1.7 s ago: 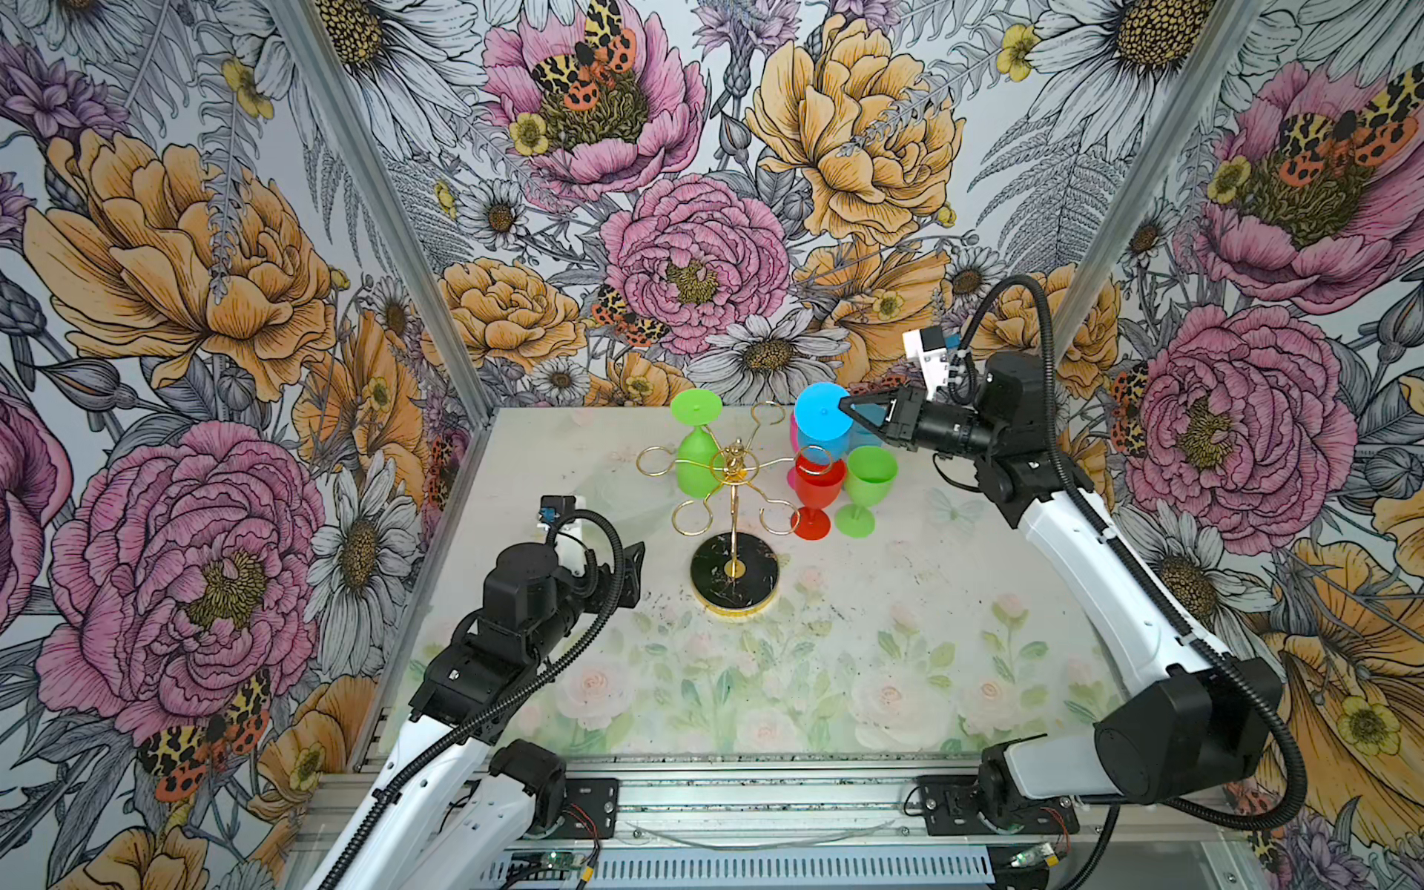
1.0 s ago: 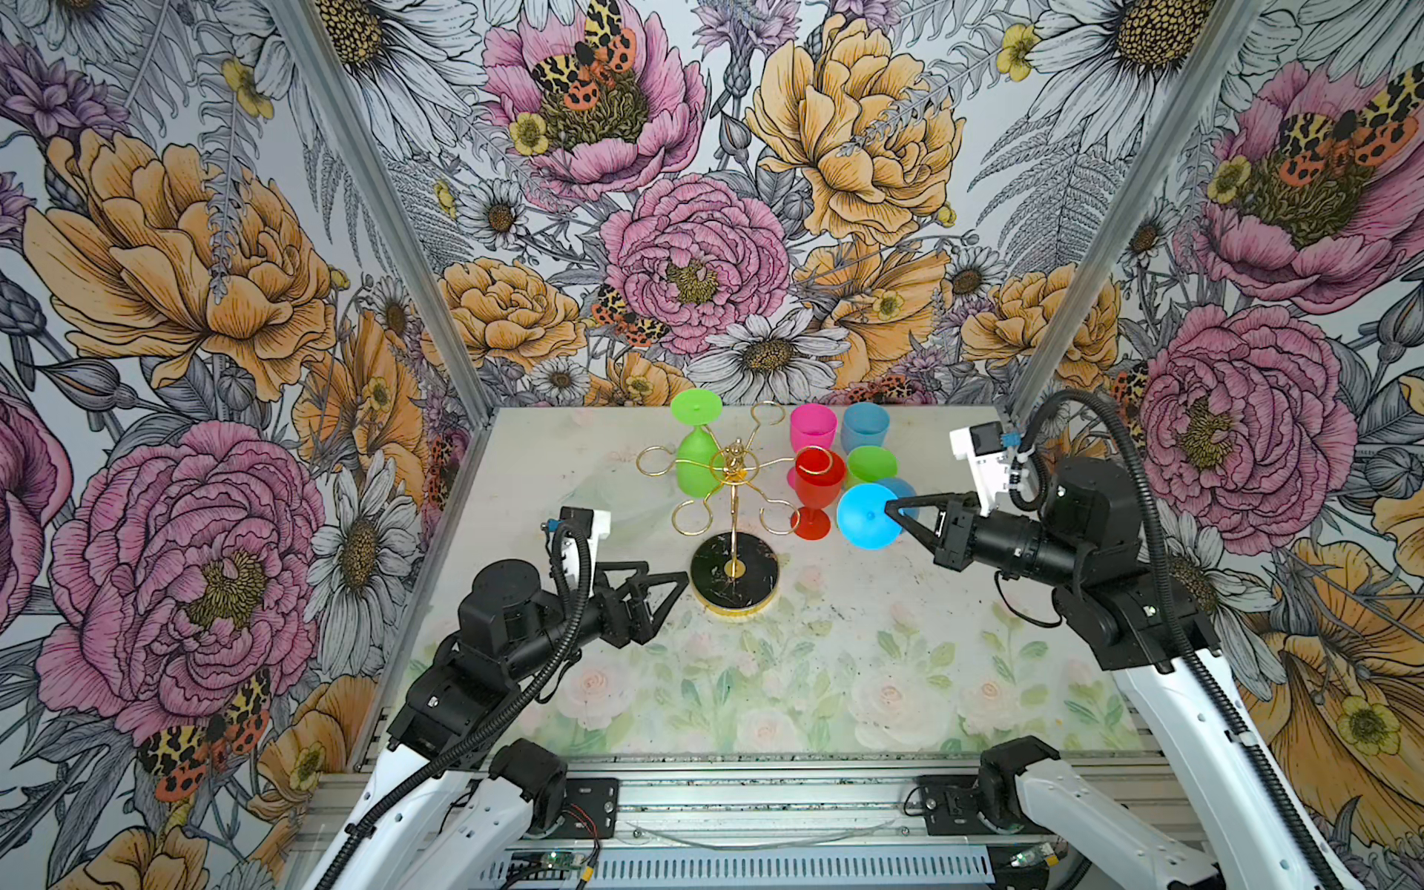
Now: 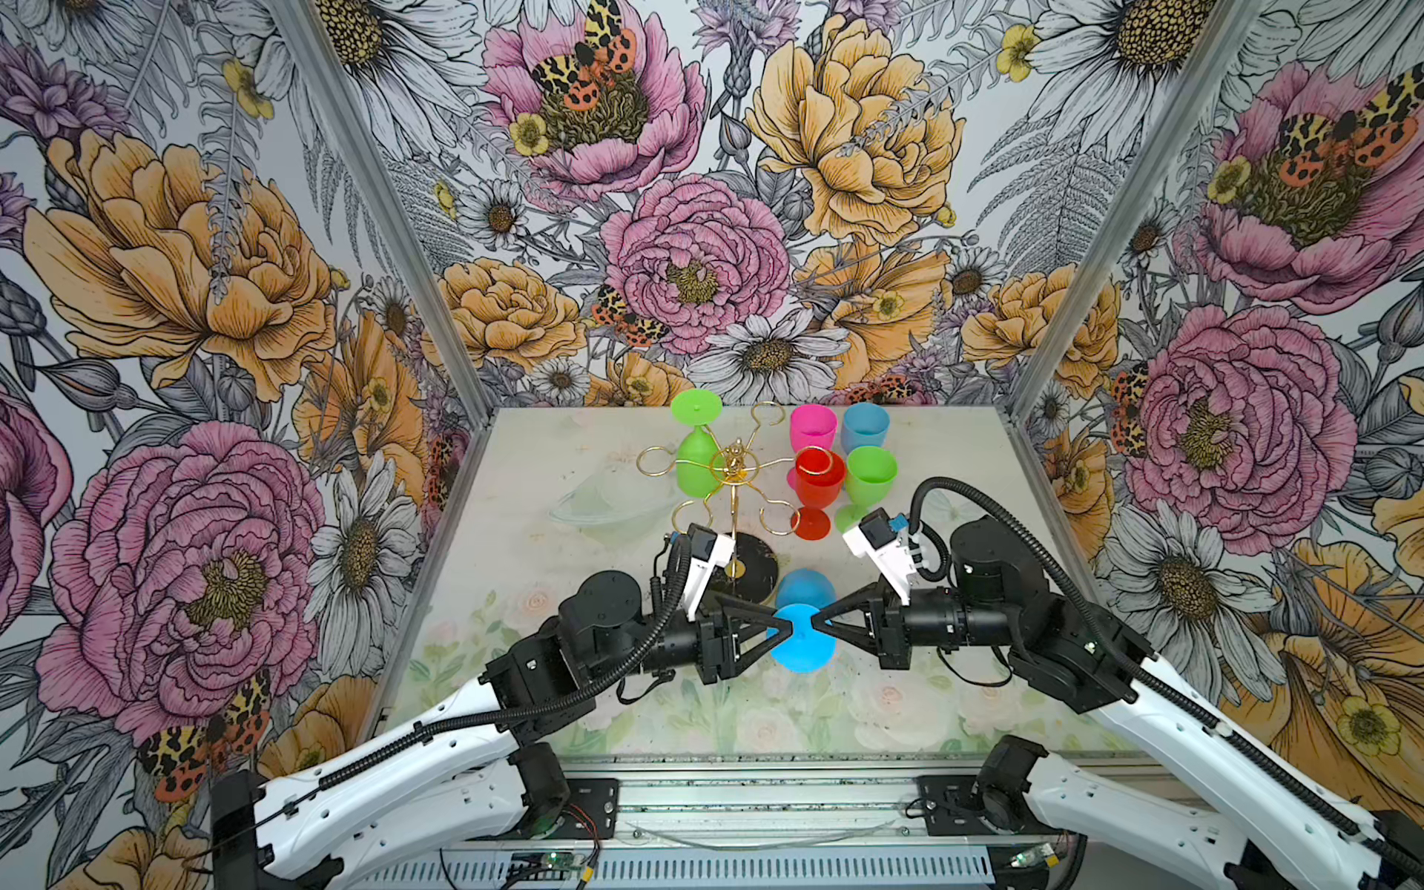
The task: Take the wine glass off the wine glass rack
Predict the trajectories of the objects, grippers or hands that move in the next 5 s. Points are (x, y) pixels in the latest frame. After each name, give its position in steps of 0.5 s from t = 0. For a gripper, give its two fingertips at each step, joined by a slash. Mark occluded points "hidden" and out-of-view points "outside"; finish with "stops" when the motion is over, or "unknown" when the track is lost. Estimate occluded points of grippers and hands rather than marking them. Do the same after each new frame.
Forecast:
blue wine glass: (805, 612) (792, 615) (786, 621) (789, 640) (806, 680) (778, 632) (772, 627) stops
robot's left gripper: (778, 617)/(791, 630) (772, 634)/(778, 641) (773, 639)/(774, 641) (772, 664)/(772, 665) (787, 744)/(787, 748) (763, 714)/(764, 717) (749, 702)/(749, 705) (741, 697)/(740, 699) (731, 688)/(731, 690) stops
robot's right gripper: (813, 619)/(814, 618) (805, 618)/(805, 617) (801, 620)/(803, 616) (822, 595)/(837, 579) (836, 591)/(863, 590) (823, 577)/(846, 575) (813, 552)/(835, 549) (798, 559)/(816, 556) (796, 571)/(805, 568) stops

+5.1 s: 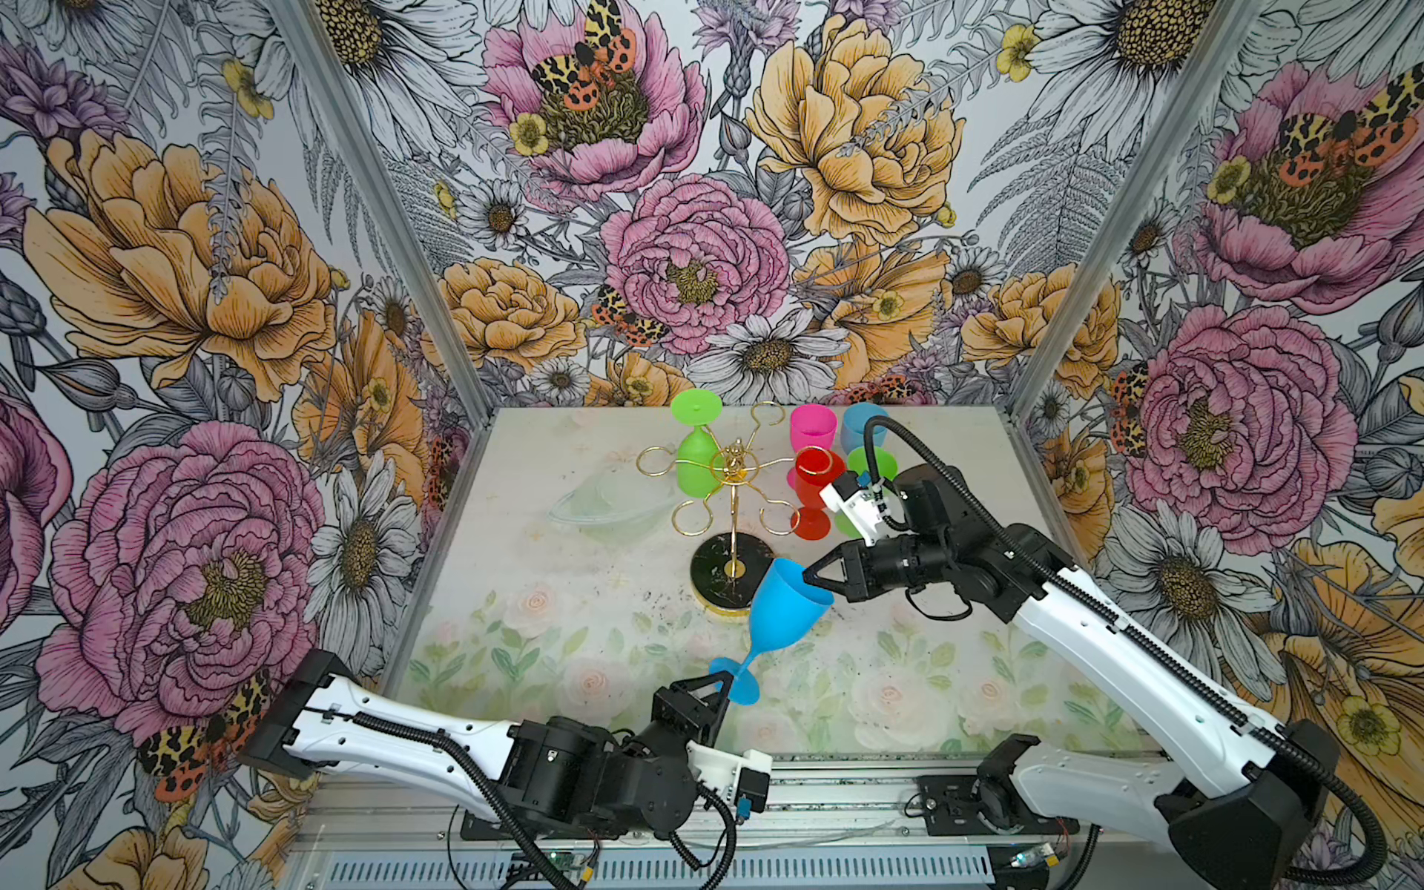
blue wine glass: (774, 621) (810, 596) (839, 572) (834, 552) (824, 545) stops
robot's left gripper: (729, 674)/(726, 693) (711, 648)/(734, 723) (661, 588)/(711, 646) (665, 572)/(706, 604) (650, 564)/(679, 576) (644, 560)/(674, 572) (639, 558)/(670, 570) (637, 556)/(667, 567) (636, 556)/(667, 565) (636, 554)/(667, 558) (623, 491)/(649, 484)
robot's right gripper: (807, 576)/(807, 575) (847, 557)/(848, 557) (873, 539)/(875, 538) (865, 520)/(866, 520) (852, 511)/(853, 510) (849, 504)/(851, 503) (845, 499)/(846, 498) (846, 504)/(848, 503) (840, 507)/(856, 503) (846, 498)/(888, 489) (854, 517)/(896, 508)

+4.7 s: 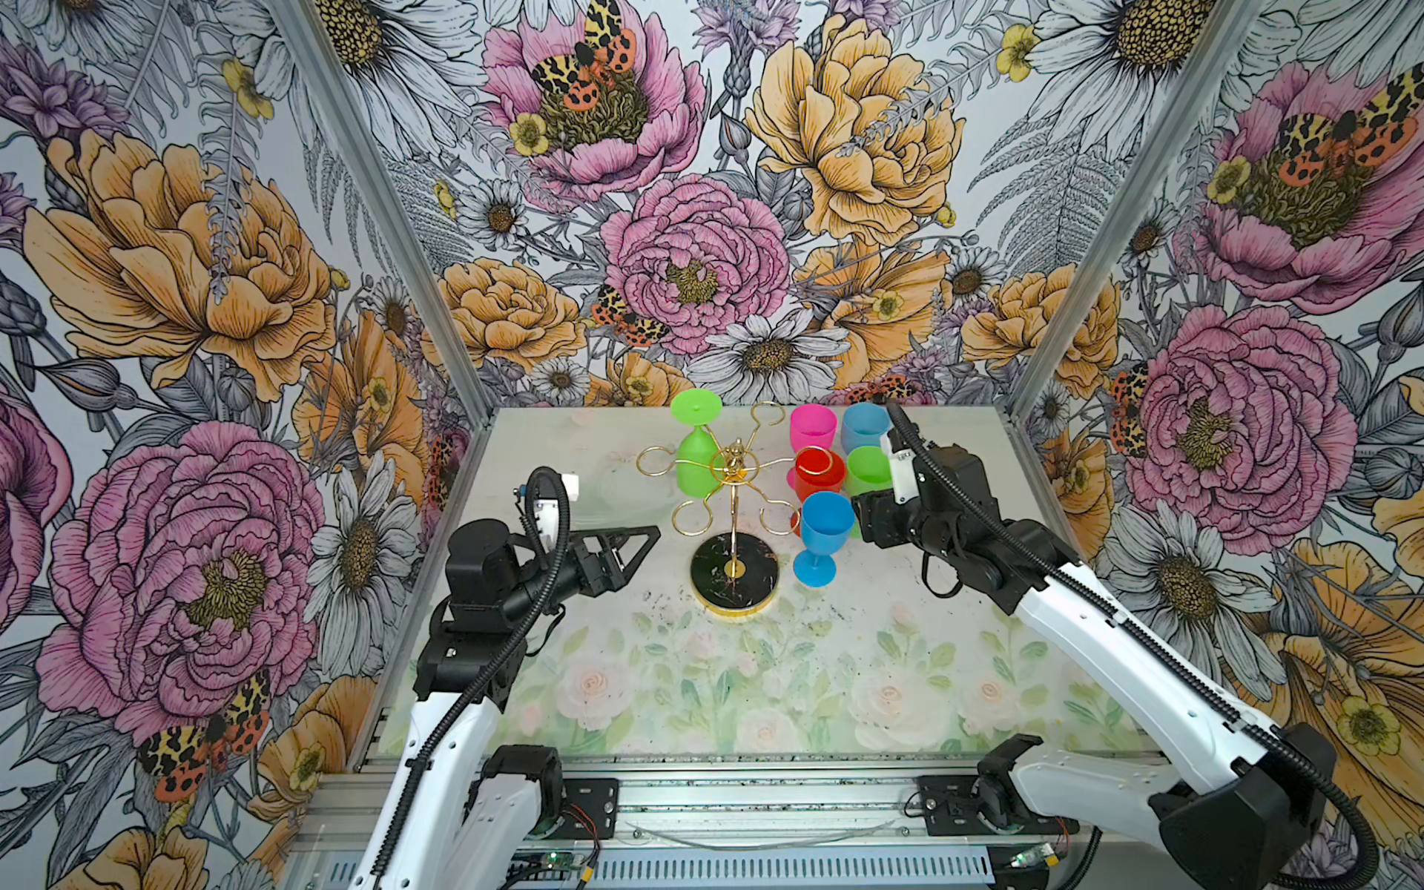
green wine glass: (699, 449) (699, 449) (699, 449) (699, 449) (699, 449) (699, 448) (699, 444) (697, 445) (695, 447) (687, 443) (674, 434)
robot's left gripper: (628, 532)/(657, 532) (619, 454)/(644, 442) (634, 415)/(653, 398) (662, 405)/(675, 391) (680, 412)/(689, 402) (688, 413)/(693, 407) (687, 410)/(690, 406) (684, 411)/(690, 405) (681, 409)/(687, 403) stops
robot's right gripper: (853, 501)/(895, 493) (855, 526)/(896, 516) (865, 543)/(905, 533) (867, 548)/(907, 540) stops

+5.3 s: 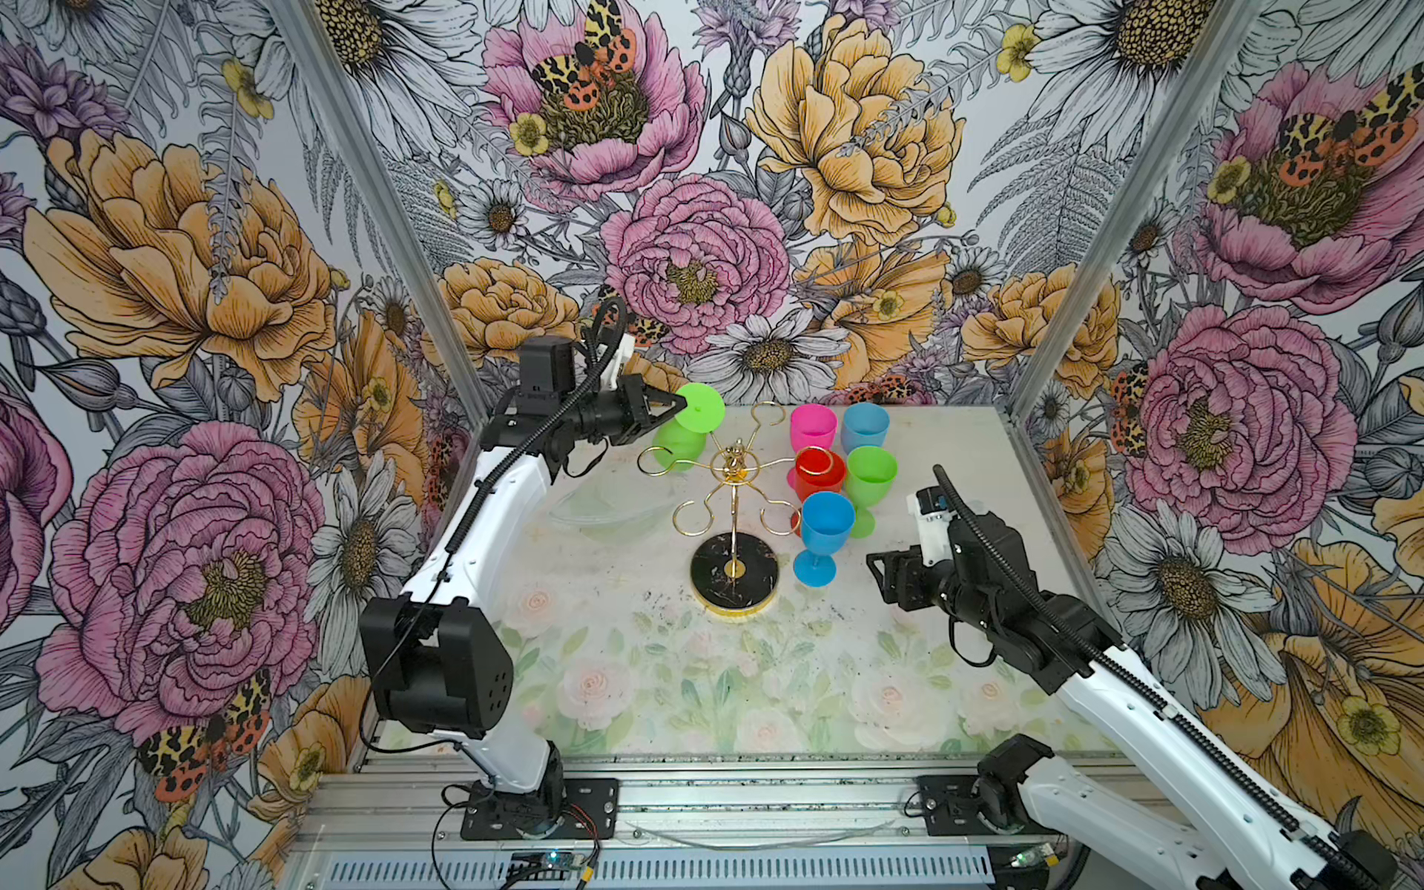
green wine glass: (685, 434) (699, 436) (714, 434) (708, 396) (667, 444) (656, 547) (656, 643) (672, 661) (674, 641) (696, 633) (720, 626)
robot's left gripper: (685, 403)/(686, 403) (700, 409)/(701, 408) (710, 405)/(710, 404) (691, 365)/(692, 364) (608, 368)/(609, 366) (587, 508)/(589, 508) (657, 647)/(659, 647) (677, 668)/(678, 669) (683, 654)/(684, 655) (704, 649)/(705, 650) (737, 672)/(739, 675)
robot's right gripper: (869, 559)/(909, 552) (870, 559)/(911, 552) (872, 558)/(913, 552) (875, 561)/(916, 555) (874, 563)/(915, 557) (868, 567)/(907, 561) (854, 576)/(891, 571) (833, 578)/(870, 572) stops

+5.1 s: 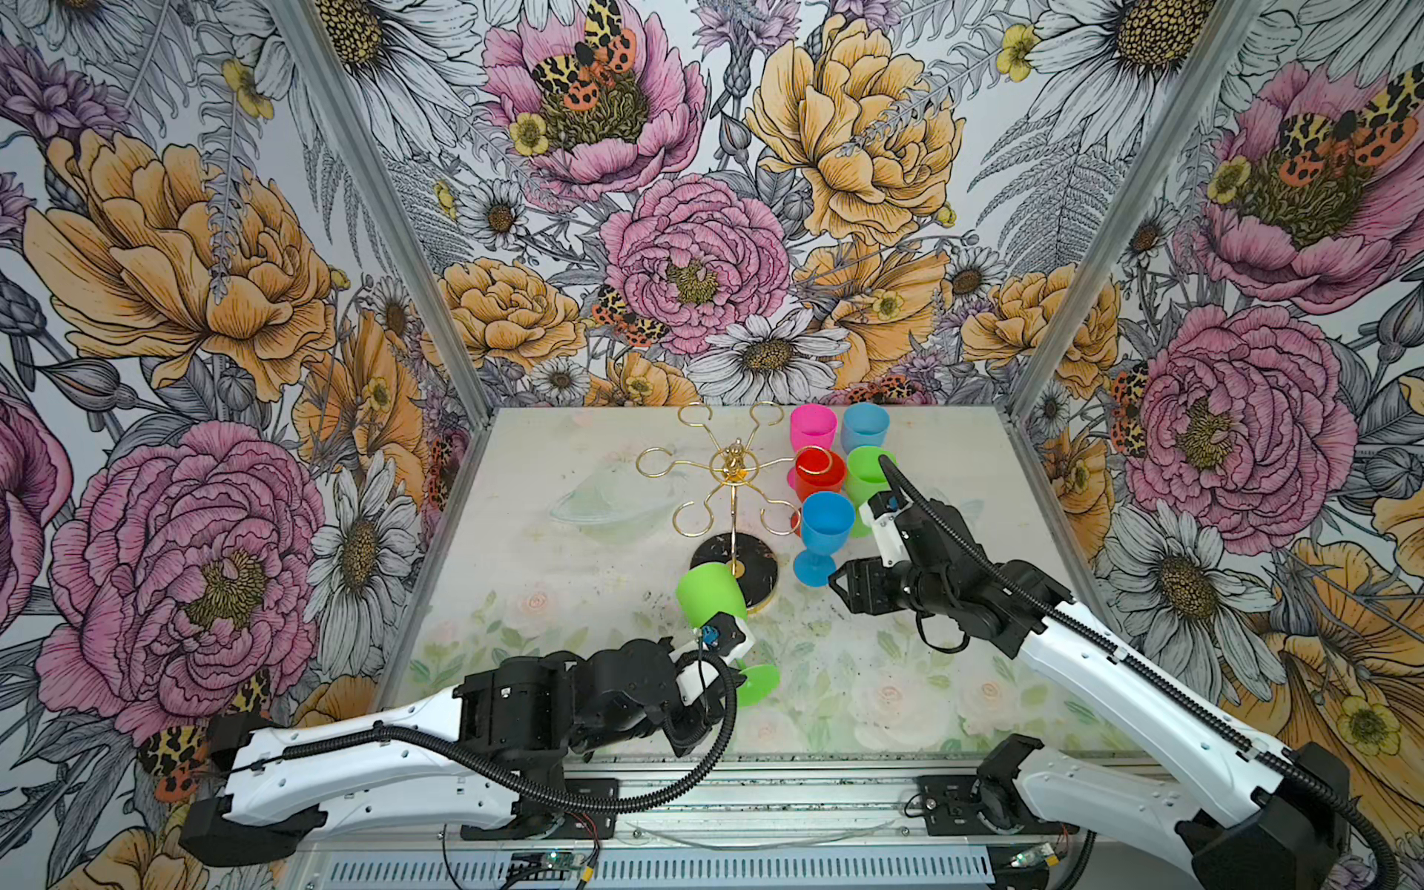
green wine glass: (725, 625) (741, 623) (756, 632) (762, 626) (767, 620) (771, 616) (784, 606) (824, 589) (886, 576) (890, 558) (876, 544)
robot's left gripper: (741, 676)/(742, 678) (748, 690)/(749, 694) (748, 702)/(747, 705) (740, 690)/(739, 692) (742, 681)/(741, 682) (742, 677)/(741, 678) (748, 671)/(739, 679) (738, 628)/(750, 673) (669, 587)/(721, 626) (584, 572)/(653, 583) (571, 571)/(639, 574)
robot's right gripper: (830, 581)/(868, 575) (821, 564)/(859, 558) (816, 557)/(852, 551) (803, 561)/(834, 554) (797, 570)/(821, 564) (801, 572)/(811, 570) (810, 572)/(811, 572) (852, 556)/(853, 556) (917, 551)/(918, 551) (918, 534)/(920, 534) (903, 512)/(905, 512)

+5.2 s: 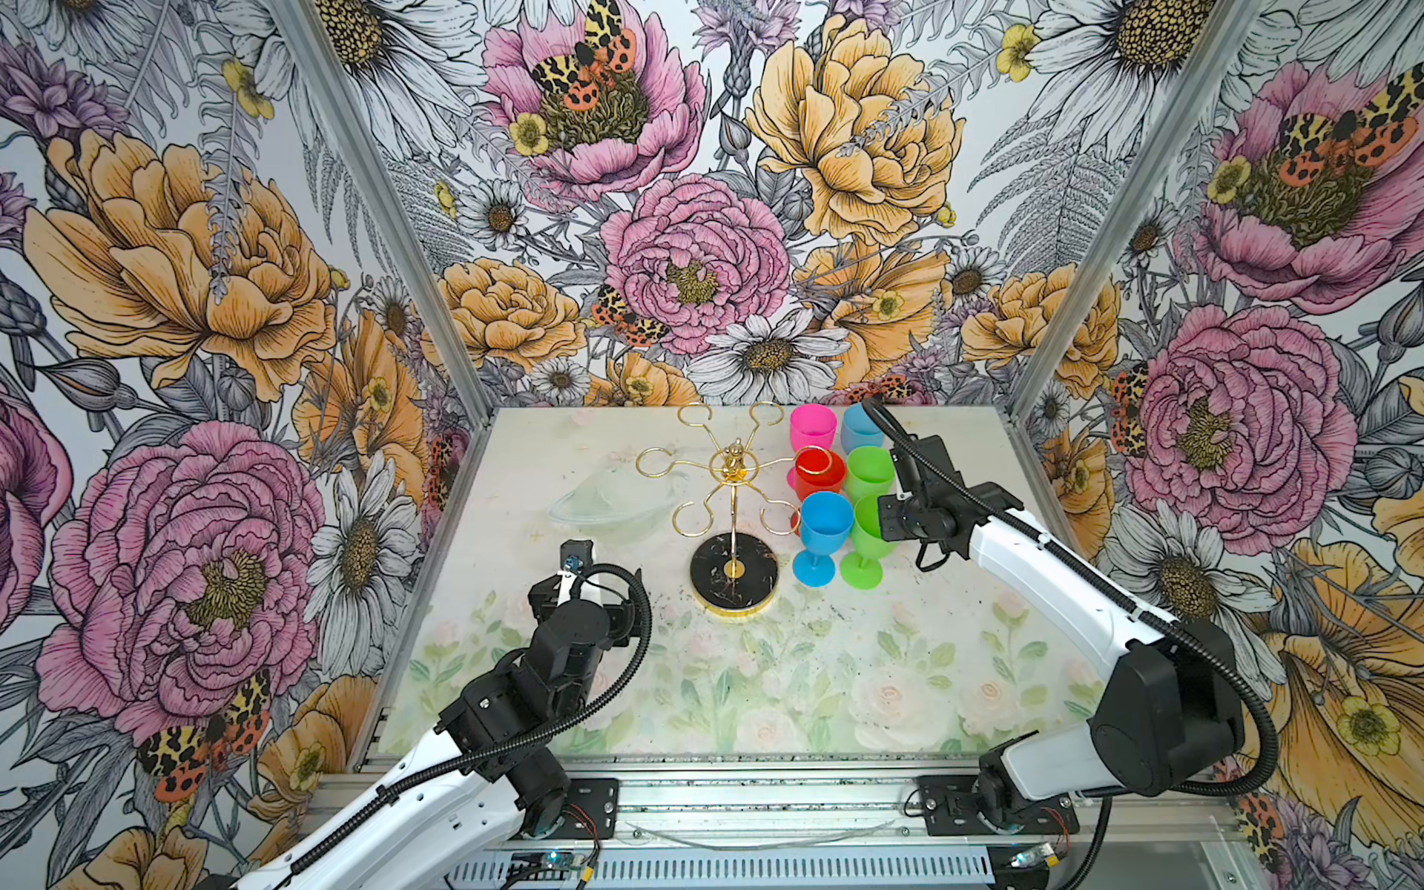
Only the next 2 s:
robot's left gripper: (571, 571)/(638, 573) (566, 568)/(633, 568) (527, 544)/(590, 530) (519, 551)/(578, 538) (525, 524)/(581, 514)
robot's right gripper: (901, 514)/(902, 513) (892, 514)/(915, 512) (919, 479)/(980, 483) (945, 534)/(1005, 545) (942, 523)/(999, 535)

